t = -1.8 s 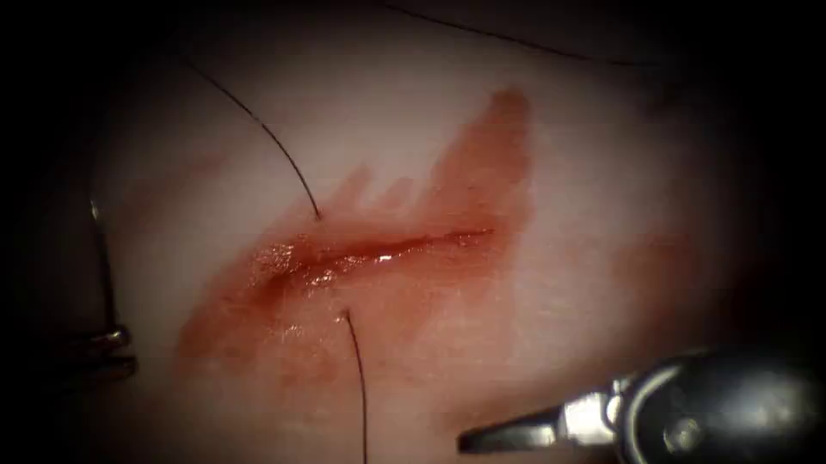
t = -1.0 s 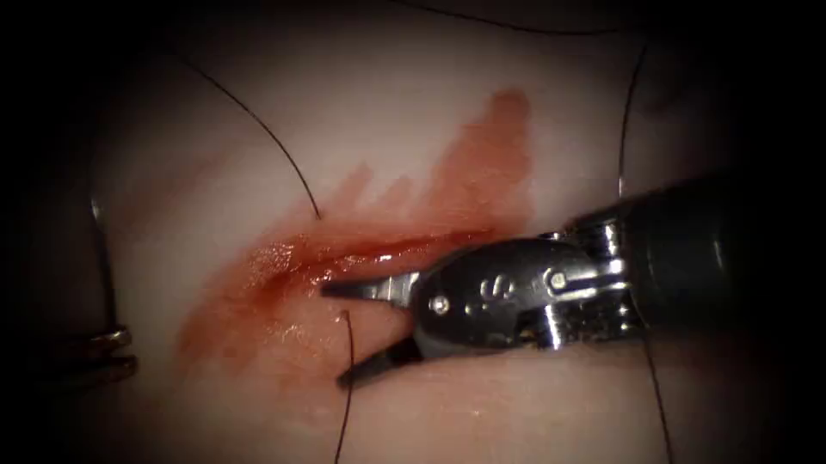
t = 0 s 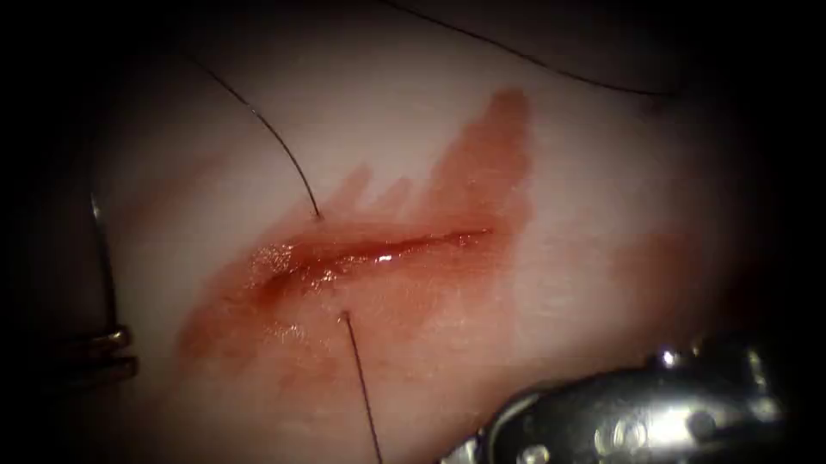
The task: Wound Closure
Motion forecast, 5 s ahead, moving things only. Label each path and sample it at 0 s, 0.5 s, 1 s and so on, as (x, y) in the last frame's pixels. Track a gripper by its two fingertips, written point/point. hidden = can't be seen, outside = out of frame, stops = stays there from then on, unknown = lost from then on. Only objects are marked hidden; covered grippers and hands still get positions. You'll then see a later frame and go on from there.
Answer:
black suture thread: (400, 191) (393, 167) (386, 147) (391, 152) (407, 195) (442, 220) (458, 174) (452, 157) (439, 144) (439, 161) (460, 190)
right gripper: (385, 462)/(390, 462) (364, 372)/(375, 424) (336, 308)/(348, 383) (320, 363)/(323, 381) (354, 438)/(358, 446) (400, 441)/(411, 462) (452, 343)/(483, 449) (342, 303)/(357, 394) (343, 331)/(347, 351) (361, 410)/(366, 433) (374, 440)/(384, 450)

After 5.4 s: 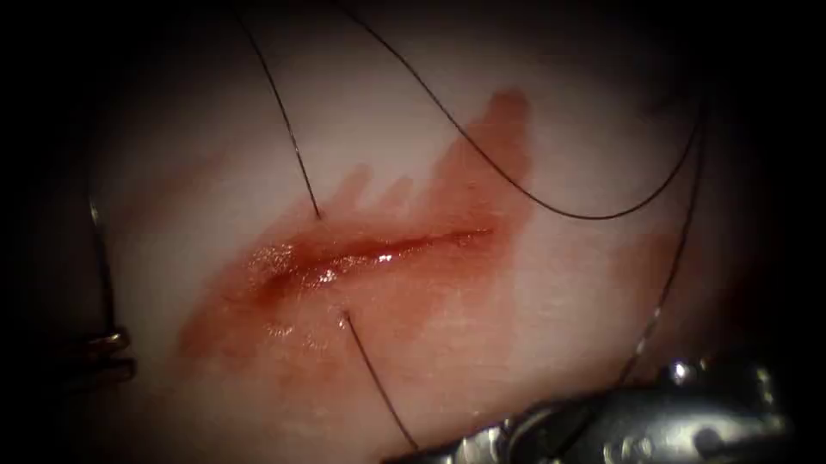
black suture thread: (478, 213) (478, 213) (471, 206) (426, 142) (426, 155) (458, 180) (485, 229) (494, 246) (496, 248) (493, 239) (490, 229)
right gripper: (385, 462)/(398, 462) (448, 336)/(474, 440) (330, 303)/(345, 393) (327, 339)/(330, 357) (347, 378)/(351, 397) (374, 455)/(379, 462) (376, 412)/(397, 462) (429, 291)/(440, 373) (434, 204)/(435, 287) (349, 195)/(349, 240) (283, 179)/(283, 193)

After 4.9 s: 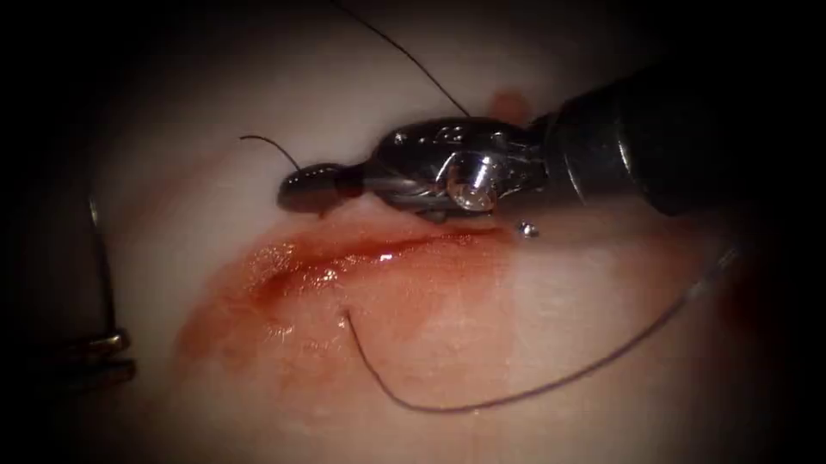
curved suture needle: (105, 271) (105, 271) (112, 271) (131, 256) (139, 262) (146, 267) stops
black suture thread: (490, 232) (488, 219) (481, 210) (483, 226) (476, 229) (471, 232) (471, 232) (471, 232) (470, 233) (465, 238) (443, 209)
left gripper: (128, 339)/(134, 369) (128, 340)/(135, 369) (135, 336)/(143, 365) (147, 304)/(156, 346) (116, 258)/(134, 372) (105, 237)/(130, 377) (214, 322)/(229, 333) (424, 409)/(430, 419) (475, 404)/(480, 418) (408, 401)/(410, 427) (338, 315)/(340, 340)
right gripper: (280, 188)/(280, 202) (291, 142)/(290, 156) (308, 109)/(303, 135) (388, 131)/(366, 201) (425, 188)/(409, 263) (457, 233)/(445, 312) (466, 226)/(456, 302) (462, 208)/(450, 280) (455, 212)/(442, 284) (453, 213)/(441, 287) (459, 223)/(447, 299)

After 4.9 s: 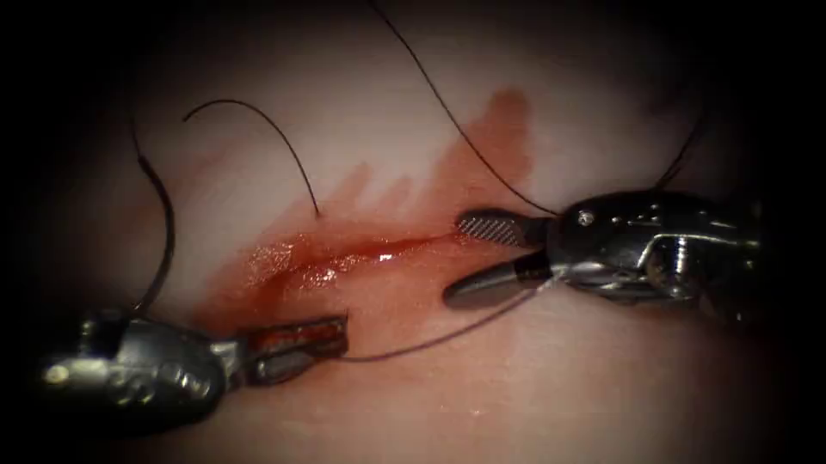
black suture thread: (445, 213) (432, 193) (432, 187) (419, 161) (419, 161) (419, 159) (423, 162) stops
left gripper: (346, 321)/(347, 347) (308, 291)/(311, 313) (314, 289)/(318, 312) (289, 267)/(294, 292) (288, 261)/(295, 293) (289, 248)/(299, 295) (285, 194)/(326, 343) (379, 171)/(420, 342) (447, 45)/(505, 201) (502, 48)/(559, 192) (559, 52)/(591, 131)
right gripper: (457, 223)/(444, 298) (470, 223)/(460, 303) (418, 246)/(403, 333) (287, 275)/(265, 373) (241, 306)/(217, 386) (231, 327)/(223, 361) (242, 331)/(241, 348) (261, 342)/(260, 358) (256, 349)/(254, 365) (252, 356)/(250, 371) (246, 360)/(245, 375)

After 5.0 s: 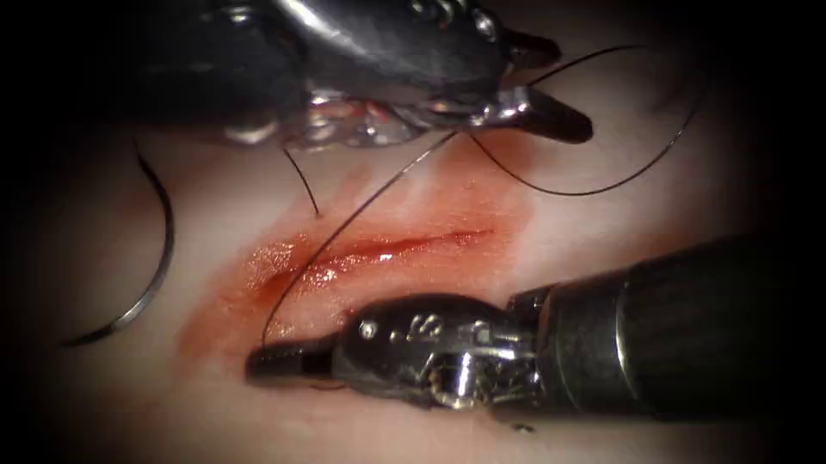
black suture thread: (423, 165) (422, 166) (415, 165) (404, 168) (403, 179) (410, 173) (403, 171) (417, 173) (426, 178) (432, 179) (438, 180)
left gripper: (559, 52)/(591, 131) (529, 53)/(560, 141) (511, 75)/(515, 102) (477, 58)/(483, 90) (532, 52)/(538, 85) (570, 36)/(575, 65) (504, 48)/(508, 71) (495, 63)/(499, 85) (498, 82)/(502, 103) (486, 97)/(490, 118) (429, 124)/(434, 145)
right gripper: (246, 360)/(245, 375) (245, 361)/(244, 378) (292, 358)/(291, 376) (353, 343)/(354, 363) (306, 319)/(307, 337) (179, 311)/(178, 326) (136, 349)/(135, 367) (170, 337)/(170, 356) (178, 315)/(179, 334) (186, 281)/(188, 321) (229, 213)/(236, 304)

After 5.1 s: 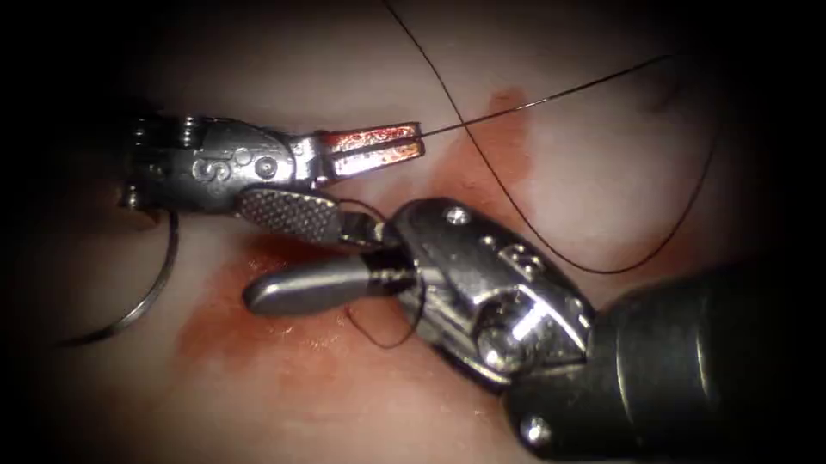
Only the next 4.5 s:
curved suture needle: (147, 267) (147, 267) (151, 268) (152, 269) (152, 269) (155, 271) (162, 275) (167, 279) stops
black suture thread: (439, 180) (426, 174) (413, 168) (419, 179) (425, 191) (432, 202) (432, 198) (434, 186) (439, 183) (439, 193)
left gripper: (418, 129)/(423, 151) (348, 147)/(354, 169) (299, 155)/(306, 179) (305, 224)/(313, 249) (311, 293)/(320, 319) (362, 296)/(370, 327) (409, 211)/(413, 243) (421, 126)/(423, 156) (439, 107)/(440, 130) (409, 159)/(410, 180)
right gripper: (237, 200)/(245, 300) (279, 143)/(280, 223) (315, 134)/(315, 202) (292, 151)/(285, 219) (269, 168)/(255, 236) (236, 221)/(221, 280) (222, 263)/(215, 308) (211, 302)/(210, 331) (201, 334)/(201, 354) (205, 339)/(208, 362)

